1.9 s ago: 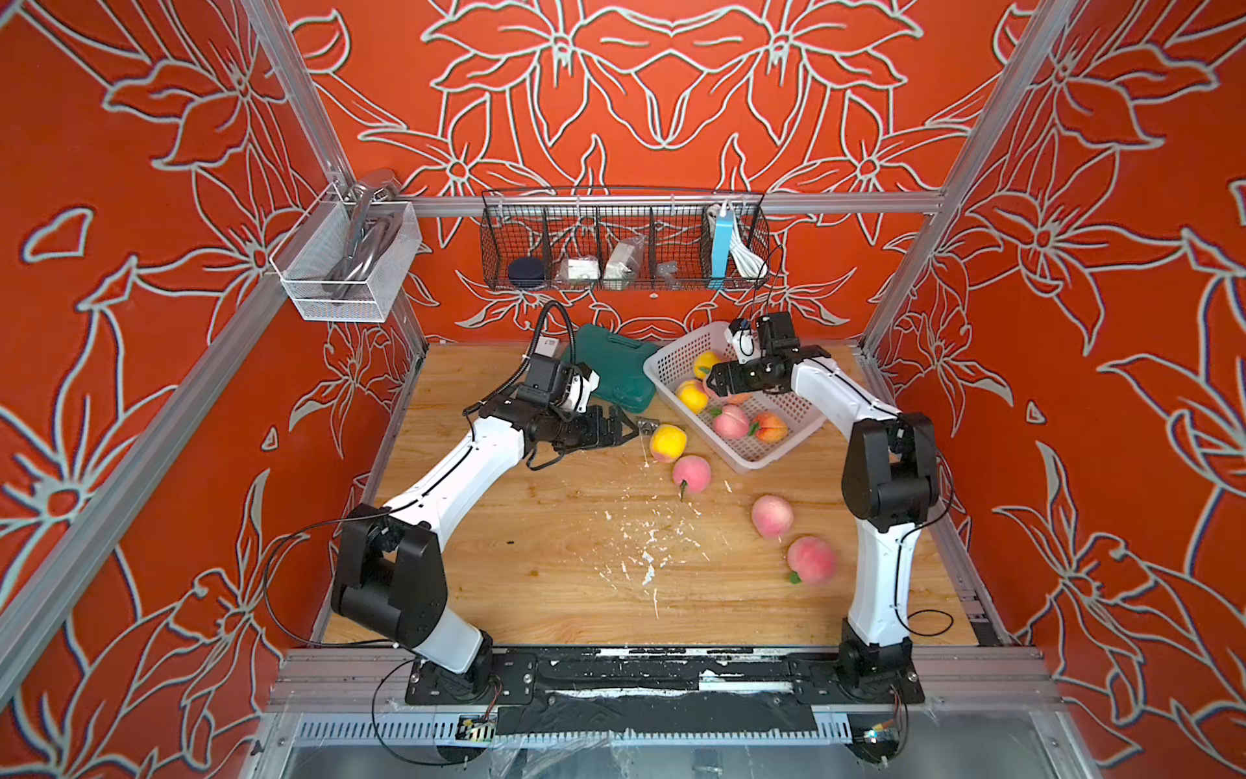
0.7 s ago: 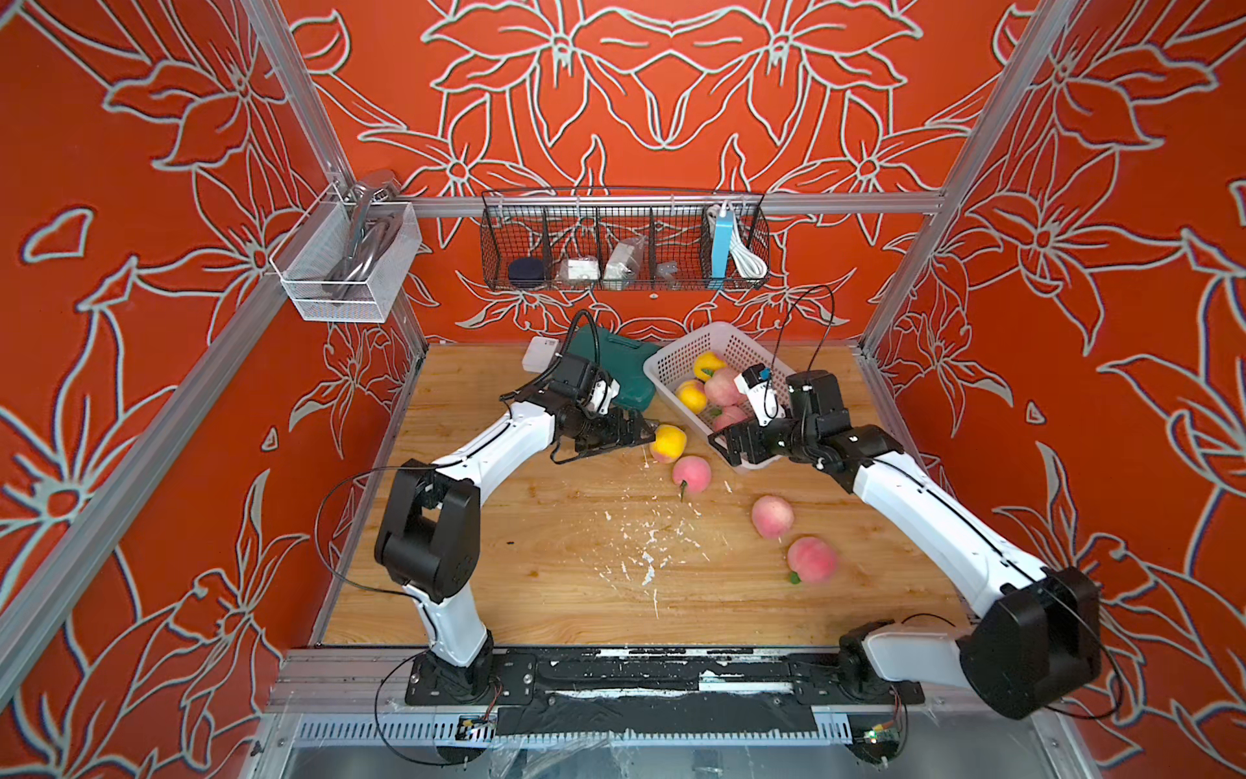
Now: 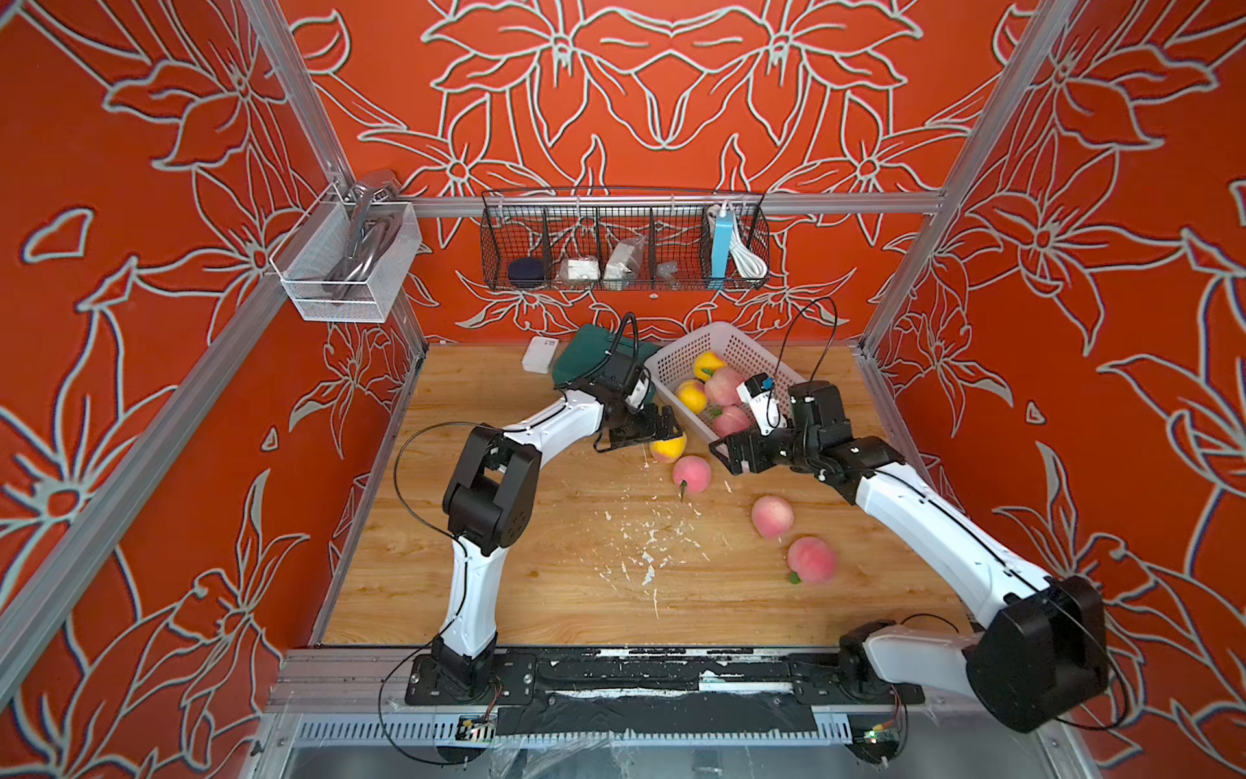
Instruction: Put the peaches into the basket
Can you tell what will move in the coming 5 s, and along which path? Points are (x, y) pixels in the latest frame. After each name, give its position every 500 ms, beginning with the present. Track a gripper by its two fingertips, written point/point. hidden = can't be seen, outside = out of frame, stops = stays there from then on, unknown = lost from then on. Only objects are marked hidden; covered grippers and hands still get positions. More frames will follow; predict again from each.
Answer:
right gripper: (726, 467)/(709, 446) (729, 468)/(710, 446) (731, 469)/(712, 446) (733, 469)/(714, 446) (734, 469)/(714, 445) (731, 476)/(710, 450) (722, 482)/(701, 457) (706, 484)/(686, 460) (691, 486)/(671, 464) (679, 485)/(661, 463) (672, 476)/(661, 457)

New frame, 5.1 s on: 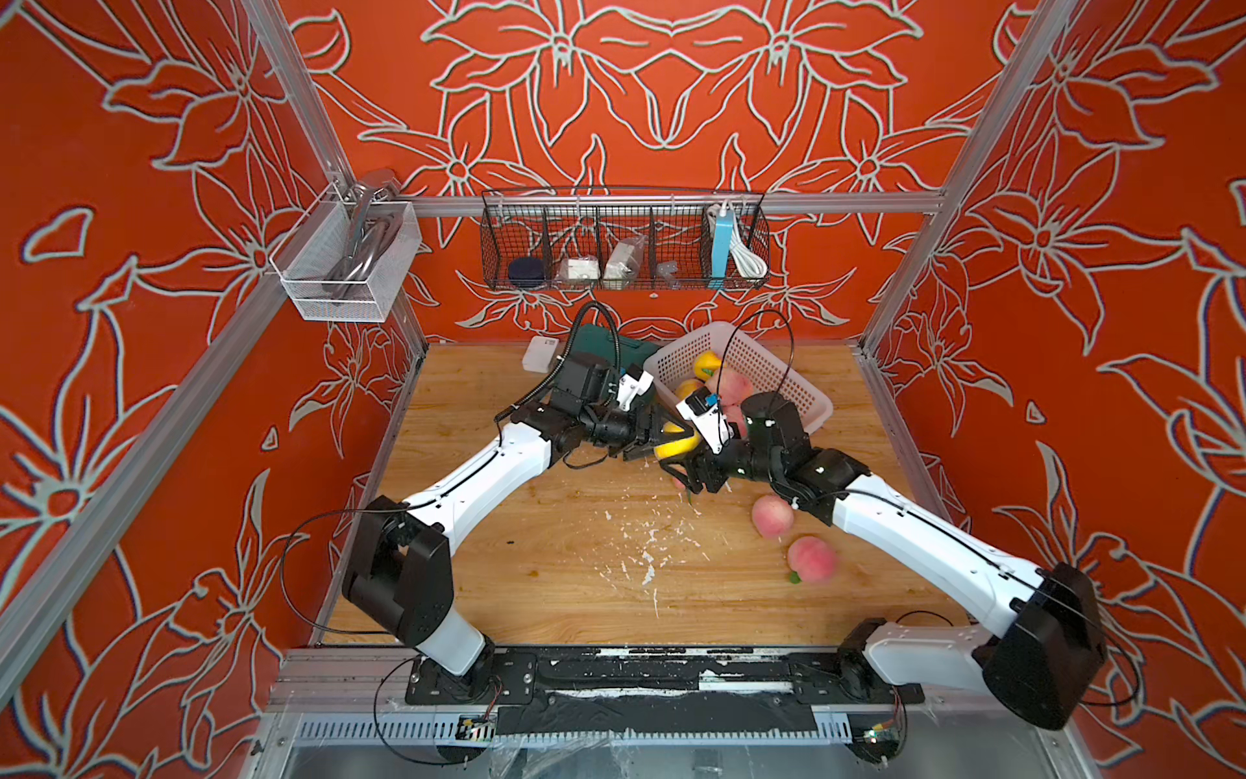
yellow peach: (676, 442) (696, 430) (724, 410) (764, 385) (779, 372) (776, 376) (772, 383) (770, 388) stops
left gripper: (687, 438)/(687, 428) (674, 432)/(674, 424) (664, 432)/(663, 424) (662, 436)/(660, 428) (666, 430)/(664, 422) (683, 428)/(683, 419) (693, 427)/(692, 419) (695, 427)/(693, 419) (695, 427)/(693, 419) (693, 429)/(691, 421) (689, 435)/(687, 427)
right gripper: (670, 473)/(662, 456) (689, 461)/(679, 444) (715, 440)/(704, 422) (751, 412)/(744, 393) (766, 395)/(760, 375) (762, 395)/(756, 377) (758, 399)/(752, 382) stops

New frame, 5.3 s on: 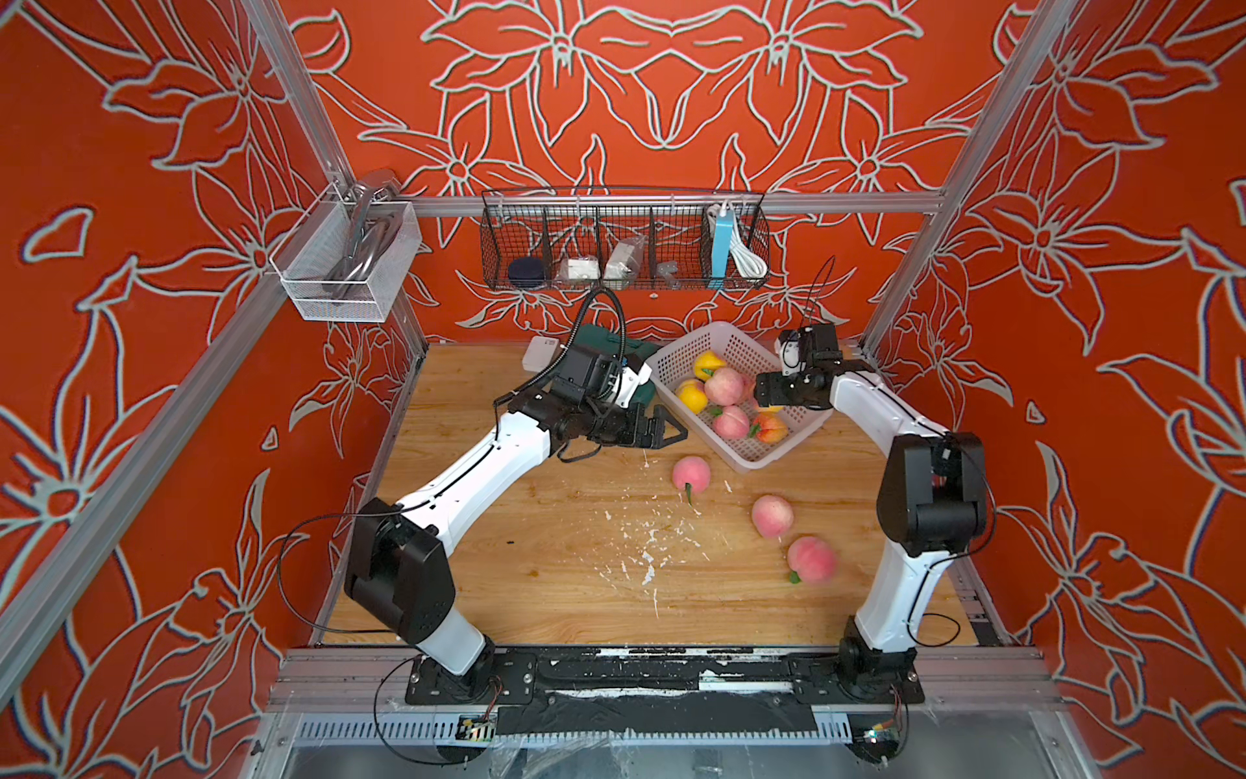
deep pink peach: (691, 475) (691, 475) (691, 475) (691, 475) (691, 475) (691, 475) (691, 475) (691, 475) (691, 474) (693, 466) (711, 423)
left gripper: (687, 438)/(685, 430) (671, 458)/(670, 451) (659, 481)/(657, 473) (654, 486)/(653, 477) (652, 485)/(650, 475) (652, 481)/(650, 473) (652, 478)/(650, 470) (652, 477)/(650, 469) (652, 476)/(650, 468) (652, 472)/(651, 464) (654, 464)/(654, 456)
right gripper: (759, 407)/(755, 382) (740, 437)/(729, 411) (713, 473)/(698, 447) (702, 489)/(687, 463) (695, 501)/(681, 473) (687, 495)/(674, 468) (683, 493)/(670, 467) (683, 494)/(670, 469) (684, 493)/(671, 469) (687, 485)/(674, 462) (703, 444)/(687, 423)

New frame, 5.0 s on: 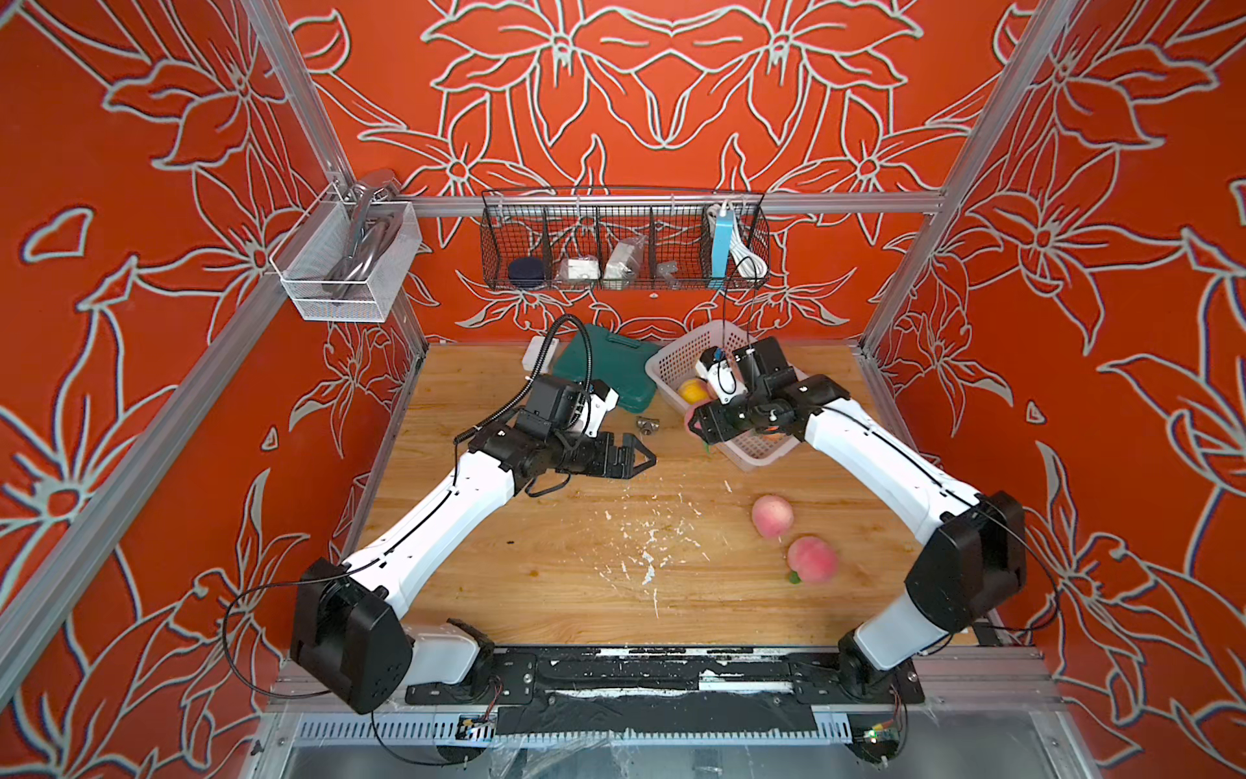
deep pink peach: (711, 423) (751, 391) (769, 386) (766, 391) (763, 393) stops
left gripper: (654, 464)/(654, 456) (666, 452)/(664, 444) (674, 442)/(672, 434) (674, 440)/(672, 432) (674, 438)/(673, 432) (674, 438)/(674, 432) (674, 438)/(674, 432) (669, 446)/(669, 439) (666, 460)/(666, 452) (676, 478)/(675, 469) (690, 486)/(688, 477)
right gripper: (703, 444)/(687, 423) (744, 411)/(730, 389) (759, 405)/(750, 384) (756, 411)/(746, 389) (754, 411)/(746, 389) (753, 411)/(746, 389) (753, 412)/(746, 387) (756, 416)/(748, 389) (756, 448)/(747, 422) (760, 490)/(750, 462) (764, 514)/(755, 485)

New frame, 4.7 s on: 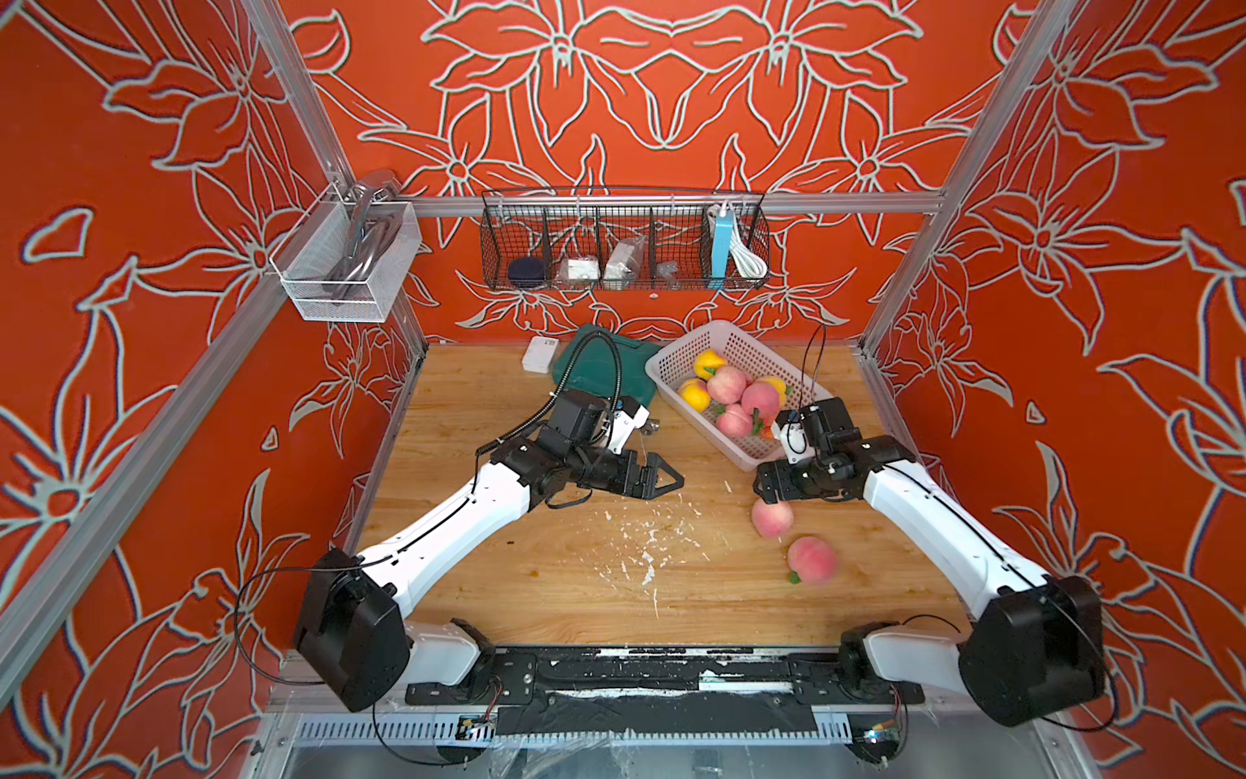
light pink peach: (771, 516) (771, 516) (771, 516) (771, 516) (769, 516) (770, 500) (773, 467) (767, 447) (761, 427) hidden hidden
left gripper: (683, 487)/(681, 477) (695, 485)/(693, 477) (697, 486)/(697, 478) (699, 487)/(699, 479) (698, 487)/(698, 479) (699, 484)/(698, 476) (703, 476)/(701, 469) (709, 470)/(708, 462) (714, 464)/(714, 456) stops
right gripper: (763, 504)/(753, 475) (765, 520)/(755, 491) (762, 524)/(755, 494) (759, 525)/(755, 498) (757, 525)/(752, 501) (760, 515)/(753, 491) (764, 490)/(754, 465) (757, 469)/(747, 445) (750, 448)/(740, 425) (749, 452)/(740, 429) (748, 460)/(740, 436)

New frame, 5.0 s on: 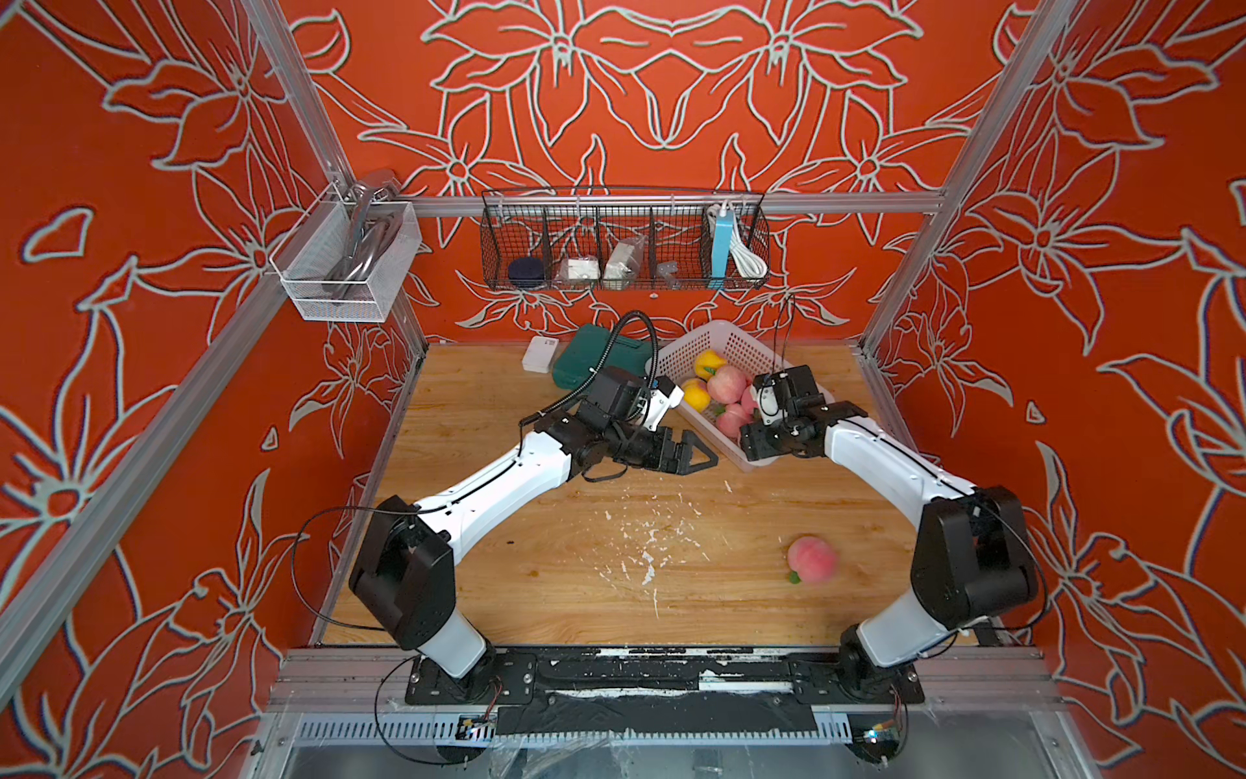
left gripper: (718, 464)/(716, 456) (718, 464)/(716, 456) (718, 464)/(716, 456) (718, 464)/(716, 456) (715, 467)/(715, 459) (711, 473)/(709, 465) (705, 477)/(705, 469) (698, 490)/(697, 482) (700, 510)/(700, 502) stops
right gripper: (748, 460)/(740, 436) (748, 460)/(740, 436) (748, 460)/(740, 436) (748, 461)/(740, 435) (748, 463)/(740, 436) (755, 468)/(747, 441) (765, 471)/(755, 444) (775, 502)/(767, 473) (777, 529)/(772, 499) (786, 552)/(787, 523) (784, 565)/(786, 536)

